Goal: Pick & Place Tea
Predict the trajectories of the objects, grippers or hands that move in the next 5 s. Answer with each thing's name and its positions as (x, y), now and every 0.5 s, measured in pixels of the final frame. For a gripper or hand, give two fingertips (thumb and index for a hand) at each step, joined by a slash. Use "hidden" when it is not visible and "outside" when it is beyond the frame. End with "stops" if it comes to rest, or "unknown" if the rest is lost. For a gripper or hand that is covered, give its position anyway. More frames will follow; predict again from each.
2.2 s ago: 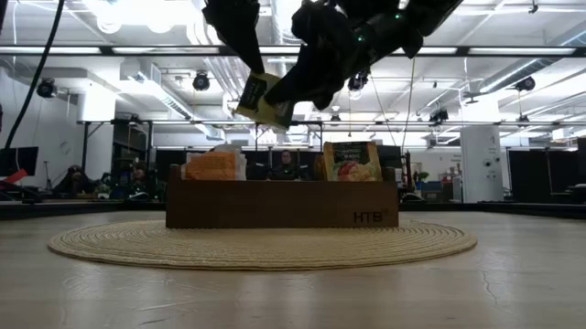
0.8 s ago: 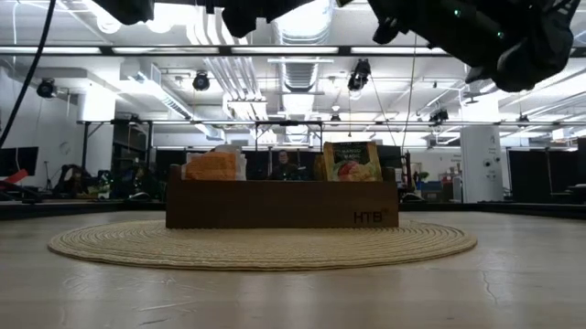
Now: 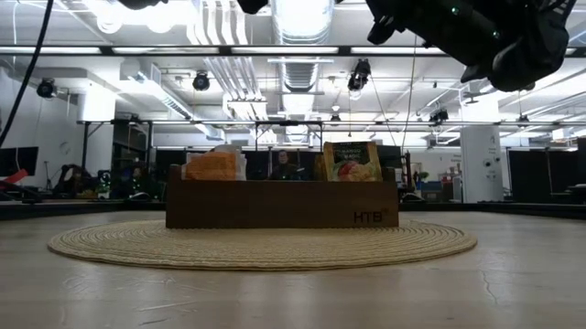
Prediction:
yellow and black tea packet: hidden hidden (320, 43) (281, 89) (277, 94) (280, 93) (284, 185) (285, 193) stops
robot's left gripper: outside outside (327, 16)/(327, 16) (294, 68)/(294, 68) (293, 71)/(293, 71) (292, 72)/(293, 71) (289, 76)/(295, 69) (269, 77)/(276, 75) (239, 50)/(244, 40) (201, 54)/(199, 40) (173, 92)/(174, 84)
robot's right gripper: outside outside (306, 16)/(301, 34) (293, 60)/(290, 78) (293, 91)/(293, 93) (302, 107)/(302, 107) (304, 109)/(304, 109) (301, 106)/(301, 106) (314, 120)/(314, 120) (330, 103)/(330, 103) (338, 120)/(338, 121)

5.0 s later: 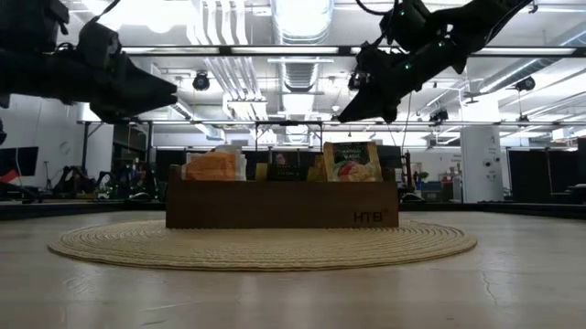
robot's left gripper: (173, 92)/(174, 84) (157, 119)/(159, 111) (156, 127)/(158, 118) stops
robot's right gripper: (338, 120)/(338, 121) (344, 132)/(344, 132) (332, 144)/(332, 144) (311, 166)/(313, 170) (307, 196)/(322, 202) (309, 195)/(319, 196) (305, 196)/(308, 192) (307, 219)/(310, 215) (306, 200)/(306, 200) (305, 156)/(305, 156) (299, 108)/(300, 108)

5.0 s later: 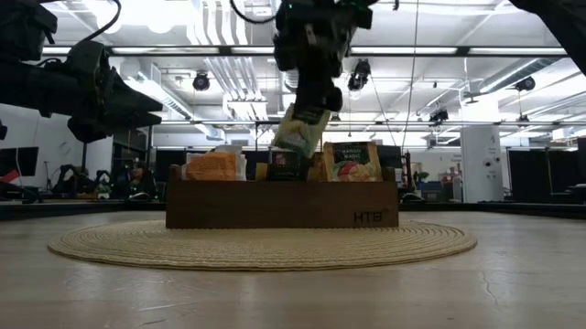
yellow and black tea packet: (300, 131) (294, 127) (293, 139) (291, 152) hidden hidden hidden hidden hidden hidden hidden
robot's right gripper: (299, 108)/(300, 108) (293, 102)/(293, 102) (288, 124)/(288, 124) (289, 129)/(289, 129) (287, 123)/(287, 124) (277, 110)/(281, 123) (296, 144)/(302, 153) (317, 171)/(324, 176) (341, 198)/(344, 199) (354, 224)/(360, 224) (362, 226)/(363, 226)

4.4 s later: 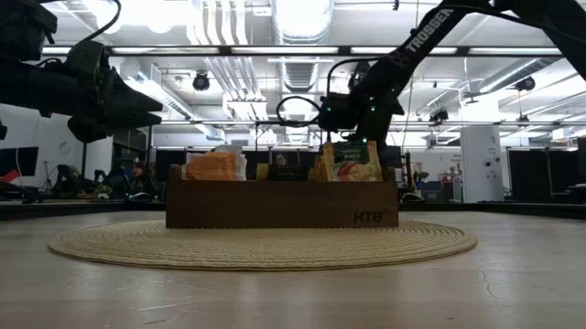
yellow and black tea packet: hidden hidden hidden (309, 167) (307, 109) (295, 112) (294, 99) (293, 179) hidden hidden hidden
robot's right gripper: (348, 219)/(353, 220) (363, 228)/(363, 228) (347, 191)/(347, 191) (325, 152)/(325, 153) (321, 100)/(321, 100) (312, 101)/(312, 101) (314, 87)/(314, 87) (313, 91)/(315, 101) (301, 75)/(302, 101) (288, 140)/(284, 144) (275, 146)/(273, 153)

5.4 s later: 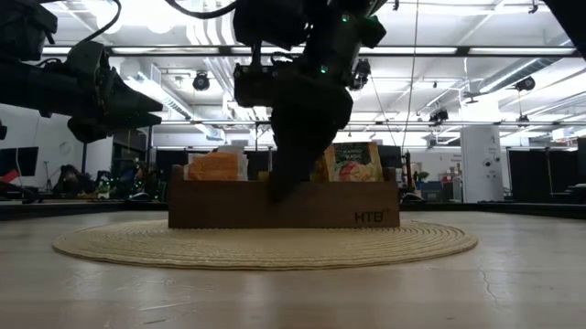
robot's right gripper: (278, 199)/(279, 198) (285, 172)/(285, 169) (291, 167)/(292, 159) (287, 170)/(289, 167) (279, 136)/(283, 133) (294, 149)/(296, 150) (298, 149)/(302, 149) (306, 160)/(307, 160) (293, 178)/(292, 180) (299, 204)/(299, 203) (298, 192)/(299, 191)

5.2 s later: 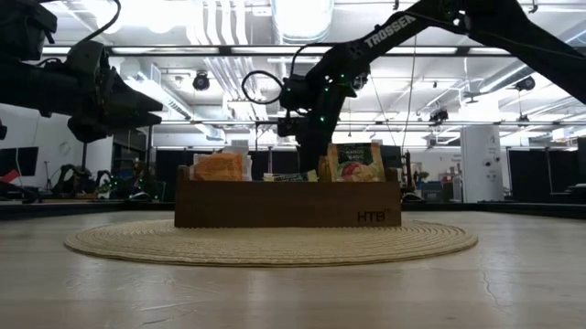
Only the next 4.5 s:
yellow and black tea packet: hidden hidden hidden hidden hidden hidden hidden hidden (300, 170) (298, 135)
black handheld device: hidden (405, 4) hidden (412, 14) (419, 51) (444, 88) (447, 95) (458, 110) hidden hidden
human hand: outside outside outside (517, 0)/(493, 71) (540, 14)/(532, 147) (575, 44)/(577, 187) outside outside outside outside
robot's right gripper: (299, 185)/(299, 185) (299, 197)/(300, 198) (292, 187)/(292, 188) (279, 179)/(284, 180) (282, 184)/(288, 186) (290, 198)/(296, 200) (297, 209)/(303, 210) (301, 210)/(302, 211) (306, 178)/(306, 178) (306, 133)/(306, 133)

